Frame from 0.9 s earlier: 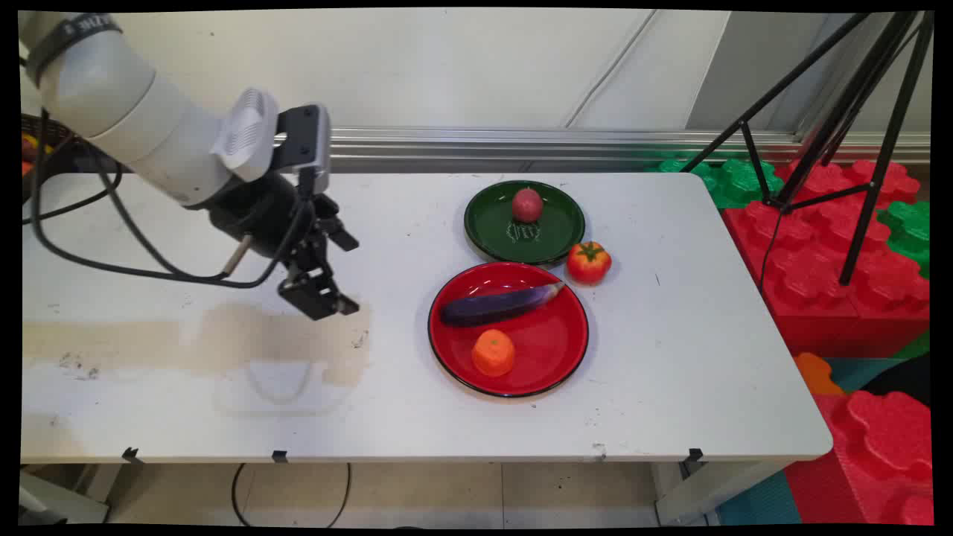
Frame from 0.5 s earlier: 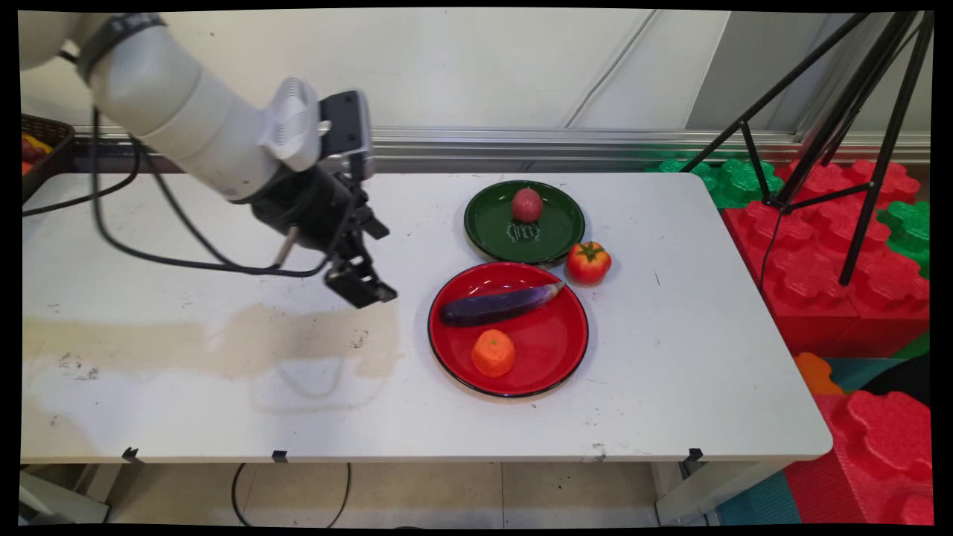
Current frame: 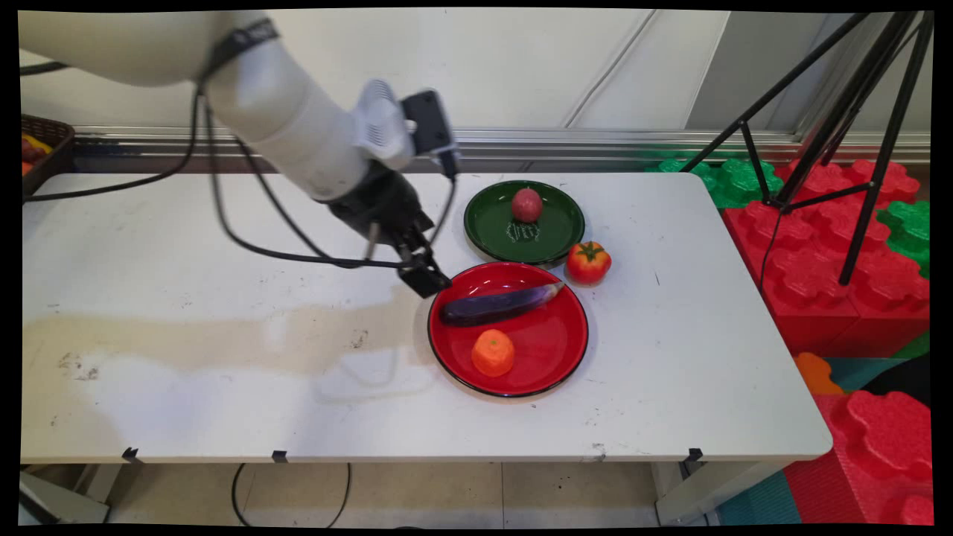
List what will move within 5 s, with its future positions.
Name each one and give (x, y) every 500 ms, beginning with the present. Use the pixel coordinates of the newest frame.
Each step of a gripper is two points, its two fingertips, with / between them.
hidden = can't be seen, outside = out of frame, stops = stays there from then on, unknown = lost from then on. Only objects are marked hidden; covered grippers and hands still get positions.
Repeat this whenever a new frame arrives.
purple eggplant: (497, 305) (497, 305) (497, 305) (497, 305) (497, 304) (496, 288) (500, 235) (500, 188) (496, 166) (496, 174) (496, 182)
robot gripper: (448, 286)/(430, 225) (487, 301)/(471, 239) (503, 316)/(486, 258) (515, 329)/(499, 278) (511, 314)/(502, 293) (513, 299)/(502, 276) (521, 244)/(507, 221) (526, 195)/(509, 174) (522, 172)/(504, 152) (519, 178)/(502, 159) (516, 185)/(500, 166)

